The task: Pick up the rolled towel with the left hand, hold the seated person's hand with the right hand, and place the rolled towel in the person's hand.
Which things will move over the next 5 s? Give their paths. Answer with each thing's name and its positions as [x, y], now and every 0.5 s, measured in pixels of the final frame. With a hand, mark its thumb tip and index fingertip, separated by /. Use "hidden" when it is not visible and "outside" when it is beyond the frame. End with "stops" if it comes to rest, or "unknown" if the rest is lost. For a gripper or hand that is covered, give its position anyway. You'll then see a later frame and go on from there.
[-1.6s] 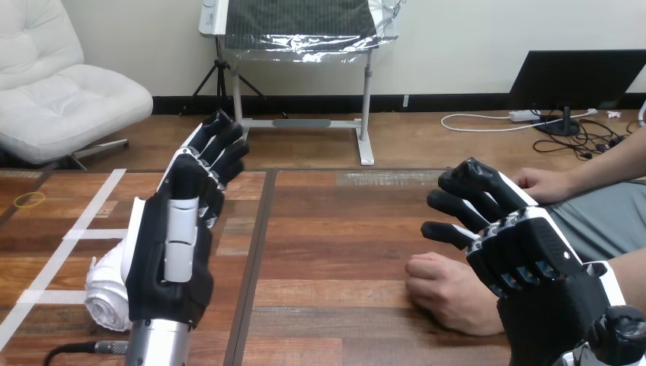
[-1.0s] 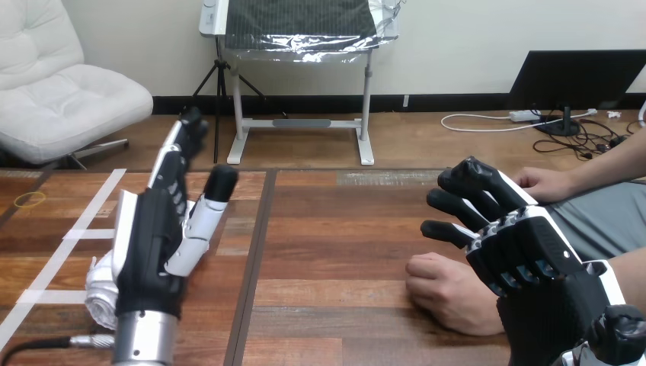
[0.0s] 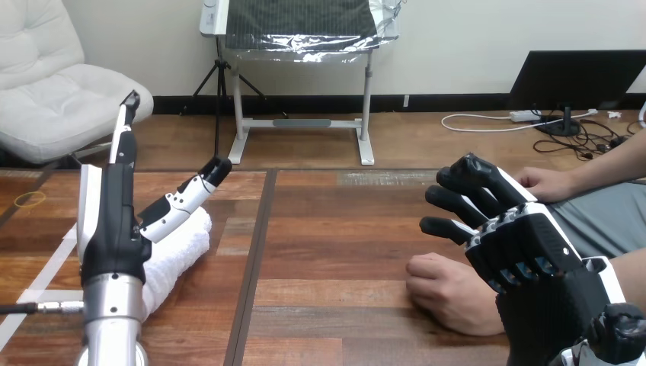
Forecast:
left robot hand: [224, 162]/[135, 93] [224, 180]/[131, 102] [223, 198]/[126, 112] [224, 211]/[129, 123] [226, 221]/[137, 137] [228, 231]/[145, 150] [224, 232]/[144, 156] [218, 232]/[142, 160] [213, 232]/[139, 164] [210, 232]/[139, 167] [209, 238]/[139, 180]

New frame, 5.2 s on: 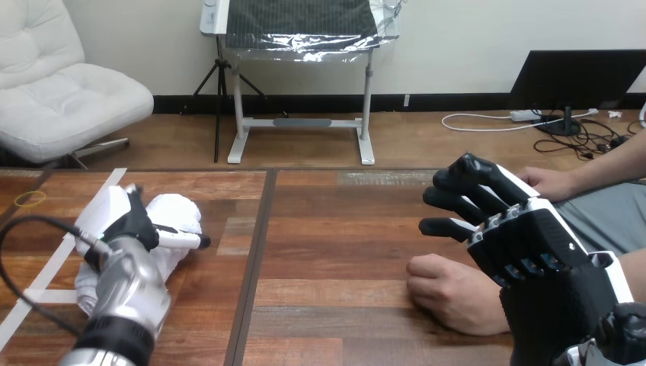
rolled white towel: [138, 258] [147, 260] [155, 265] [155, 266] [157, 269] [173, 271] [192, 274] [213, 270] [225, 245] [222, 200] [215, 156]
left robot hand: [209, 242]/[139, 188] [215, 247]/[153, 210] [219, 258]/[167, 222] [219, 258]/[172, 218] [217, 259]/[175, 218] [229, 256]/[185, 217] [244, 252]/[199, 215] [262, 241]/[216, 205] [272, 213]/[220, 177] [266, 167]/[206, 128] [257, 124]/[188, 77]
right robot hand: [628, 311]/[435, 180] [631, 313]/[437, 179] [633, 313]/[440, 176] [634, 313]/[442, 175] [632, 313]/[449, 173] [625, 299]/[459, 169] [586, 283]/[466, 165] [521, 275]/[464, 163] [475, 273]/[460, 161] [458, 274]/[464, 160] [472, 279]/[474, 165]

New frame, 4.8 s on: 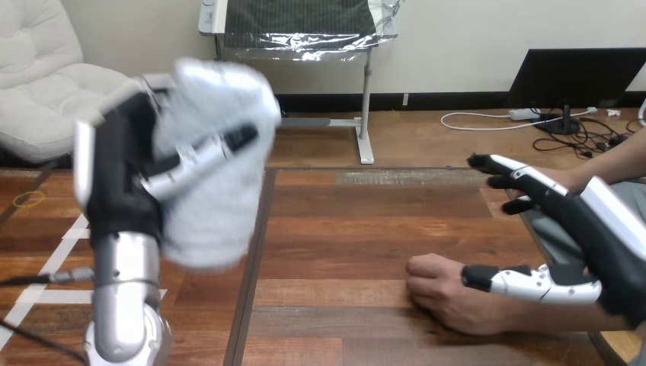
rolled white towel: [214, 164] [216, 144] [219, 123] [221, 117] [223, 121] [224, 124] [224, 126] [223, 127] [218, 126] [212, 125] [210, 124]
left robot hand: [255, 130]/[188, 87] [260, 113]/[188, 62] [265, 96]/[188, 37] [266, 90]/[189, 30] [265, 93]/[190, 35] [264, 95]/[192, 39] [264, 96]/[192, 43] [262, 95]/[191, 44] [256, 93]/[186, 43] [249, 91]/[180, 42] [247, 91]/[178, 41]
right robot hand: [463, 275]/[469, 161] [484, 285]/[482, 171] [504, 295]/[494, 181] [517, 310]/[499, 198] [524, 327]/[499, 219] [531, 342]/[499, 238] [536, 348]/[500, 248] [540, 351]/[501, 255] [542, 354]/[501, 260] [543, 355]/[503, 267] [542, 351]/[506, 271]

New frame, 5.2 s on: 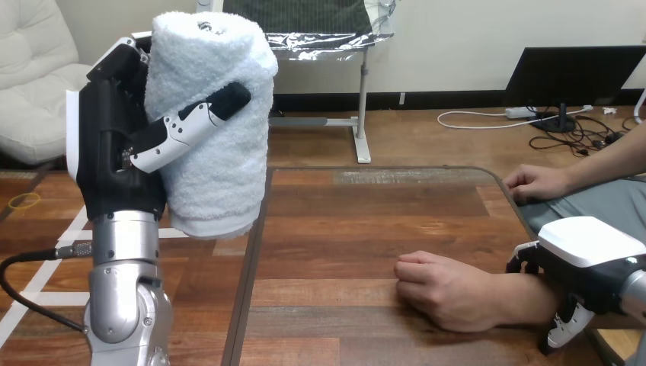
rolled white towel: [210, 124] [210, 124] [210, 124] [211, 125] [215, 126] [219, 128] [226, 132] [238, 140] [249, 146] [262, 151] [274, 157]
left robot hand: [247, 91]/[178, 41] [247, 91]/[178, 41] [247, 91]/[178, 41] [248, 91]/[179, 43] [250, 92]/[182, 45] [252, 93]/[186, 48] [257, 96]/[194, 54] [267, 101]/[208, 64] [277, 106]/[222, 73] [288, 110]/[237, 82] [297, 114]/[250, 92]
right robot hand: [541, 349]/[508, 271] [536, 343]/[511, 271] [532, 337]/[515, 271] [526, 332]/[516, 270] [518, 329]/[515, 267] [510, 326]/[514, 264] [504, 321]/[512, 260] [497, 307]/[509, 247] [488, 289]/[503, 227] [479, 272]/[496, 209] [471, 261]/[489, 198]
human hand on the left: [400, 258]/[398, 272] [398, 257]/[396, 272] [396, 257]/[394, 272] [394, 255]/[392, 270] [394, 252]/[390, 267] [393, 248]/[389, 263] [392, 241]/[385, 256] [387, 221]/[368, 236] [379, 194]/[350, 207] [369, 174]/[340, 185] [359, 167]/[329, 180]

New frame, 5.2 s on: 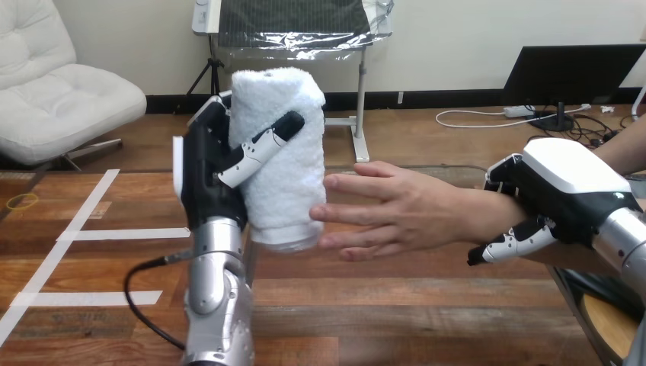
rolled white towel: [279, 160] [293, 171] [296, 183] [299, 195] [299, 200] [298, 200] [301, 201] [304, 202] [307, 201] [309, 199] [316, 195]
left robot hand: [300, 116]/[255, 97] [309, 126]/[268, 113] [309, 138]/[271, 129] [310, 149]/[274, 144] [309, 154]/[274, 151] [308, 154]/[273, 152] [311, 155]/[275, 153] [314, 156]/[278, 155] [317, 154]/[280, 153] [319, 151]/[282, 150] [326, 147]/[289, 144]
right robot hand: [468, 258]/[487, 195] [464, 254]/[482, 191] [455, 252]/[472, 191] [447, 250]/[461, 191] [440, 248]/[453, 190] [434, 246]/[446, 187] [433, 245]/[444, 186] [432, 245]/[442, 185] [433, 245]/[443, 185] [435, 244]/[444, 185] [439, 244]/[445, 185]
human hand on the left: [354, 167]/[324, 182] [346, 172]/[312, 183] [342, 182]/[301, 191] [339, 191]/[289, 200] [336, 196]/[282, 206] [333, 197]/[277, 210] [335, 197]/[280, 211] [336, 196]/[284, 212] [338, 196]/[285, 212] [339, 194]/[288, 209] [345, 192]/[294, 205]

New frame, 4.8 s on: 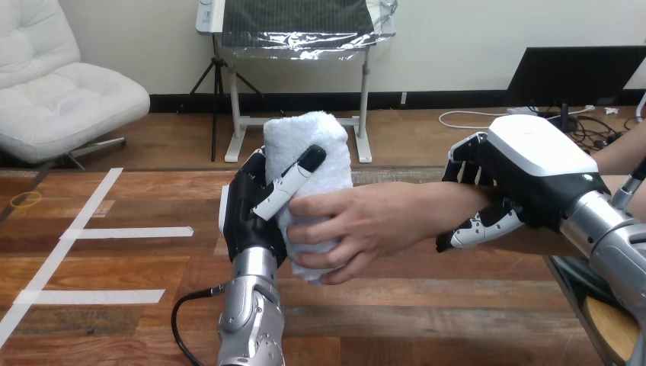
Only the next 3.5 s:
rolled white towel: [311, 197] [323, 191] [340, 182] [355, 175] [364, 169] stops
left robot hand: [321, 149]/[284, 148] [334, 144]/[297, 139] [349, 123]/[316, 126] [347, 100]/[332, 113] [331, 83]/[339, 103] [320, 75]/[338, 94] [313, 71]/[335, 85] [297, 73]/[324, 77]
right robot hand: [437, 244]/[444, 185] [442, 245]/[447, 185] [437, 248]/[442, 184] [431, 247]/[435, 176] [430, 239]/[431, 169] [444, 217]/[437, 156] [467, 187]/[448, 136] [501, 157]/[469, 110]
human hand on the left: [341, 193]/[290, 207] [351, 190]/[300, 201] [364, 185]/[318, 188] [378, 181]/[333, 179] [387, 178]/[341, 174] stops

